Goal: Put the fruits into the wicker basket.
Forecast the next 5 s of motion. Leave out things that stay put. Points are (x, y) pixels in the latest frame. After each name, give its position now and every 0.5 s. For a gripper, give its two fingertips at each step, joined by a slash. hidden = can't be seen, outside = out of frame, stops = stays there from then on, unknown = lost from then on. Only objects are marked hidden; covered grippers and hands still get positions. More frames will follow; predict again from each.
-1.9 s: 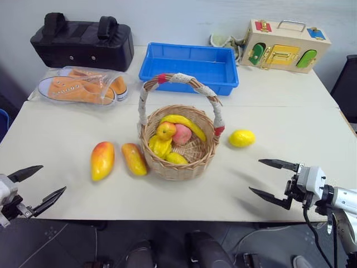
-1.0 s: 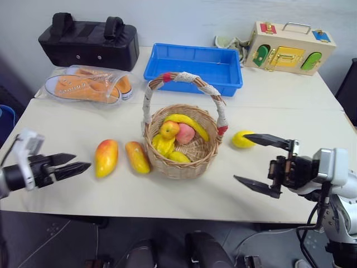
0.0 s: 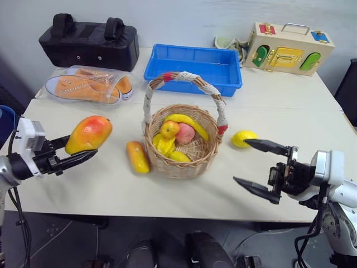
yellow-orange mango: (89, 136) (176, 126) (196, 148) (199, 151) (202, 151) (202, 151) (202, 151) (204, 151) (209, 151) (203, 151) (202, 151)
red-yellow mango: (138, 157) (139, 157) (137, 157) (137, 157) (141, 156) (129, 160) (117, 163) (112, 148) (138, 135) (182, 136) (182, 142)
yellow lemon: (244, 140) (246, 140) (243, 139) (243, 139) (247, 141) (247, 140) (247, 140) (249, 141) (253, 142) (248, 140) (247, 140)
wicker basket: (183, 132) (185, 132) (182, 132) (182, 132) (187, 133) (187, 133) (186, 132) (189, 132) (194, 132) (188, 132) (187, 132)
left gripper: (85, 135)/(98, 150) (169, 120)/(177, 143) (160, 118)/(167, 145) (41, 159)/(60, 173) (73, 149)/(90, 162) (99, 151)/(113, 161) (126, 153)/(136, 160) (118, 137)/(126, 151) (142, 123)/(149, 146) (184, 119)/(186, 142) (169, 110)/(168, 143)
right gripper: (243, 140)/(233, 178) (259, 133)/(241, 164) (253, 132)/(233, 164) (231, 143)/(223, 181) (230, 147)/(223, 185) (235, 143)/(224, 180) (241, 138)/(226, 174) (250, 133)/(232, 167) (267, 125)/(244, 156) (274, 126)/(247, 154) (286, 132)/(259, 157)

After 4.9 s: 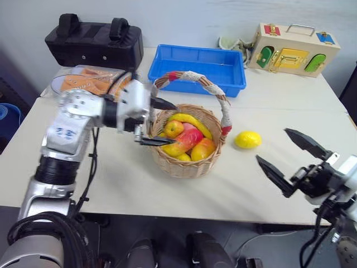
yellow-orange mango: (203, 151) (200, 150) (200, 150) (198, 150) (197, 150) (200, 150) (200, 148) (200, 148) (201, 149) (200, 149) (245, 145)
red-yellow mango: (182, 142) (180, 142) (180, 142) (178, 143) (177, 142) (180, 142) (179, 140) (180, 141) (180, 142) (179, 142) (231, 133)
yellow lemon: (248, 140) (244, 139) (243, 138) (242, 140) (250, 151) (193, 139) (186, 147) (188, 150) (188, 151) (187, 151) (233, 140)
wicker basket: (187, 132) (183, 132) (183, 132) (181, 131) (180, 131) (183, 132) (183, 130) (183, 131) (183, 132) (182, 132) (235, 125)
left gripper: (178, 108)/(177, 141) (131, 119)/(135, 149) (130, 123)/(133, 155) (144, 123)/(145, 158) (125, 127)/(129, 156) (117, 127)/(125, 152) (121, 127)/(128, 154) (123, 129)/(128, 157) (124, 131)/(129, 160) (127, 133)/(130, 162) (136, 127)/(140, 155)
right gripper: (284, 129)/(256, 155) (294, 142)/(269, 162) (270, 130)/(256, 149) (244, 128)/(239, 144) (247, 141)/(246, 159) (193, 126)/(187, 150) (182, 132)/(176, 165) (191, 130)/(186, 160) (201, 123)/(197, 148) (208, 119)/(205, 133) (263, 121)/(259, 130)

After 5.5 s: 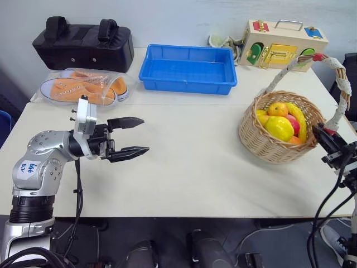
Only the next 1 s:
left gripper: (144, 121)/(150, 148) (131, 138)/(137, 164) (118, 157)/(126, 182)
right gripper: (318, 123)/(312, 126) (315, 138)/(301, 153) (283, 161)/(271, 188)

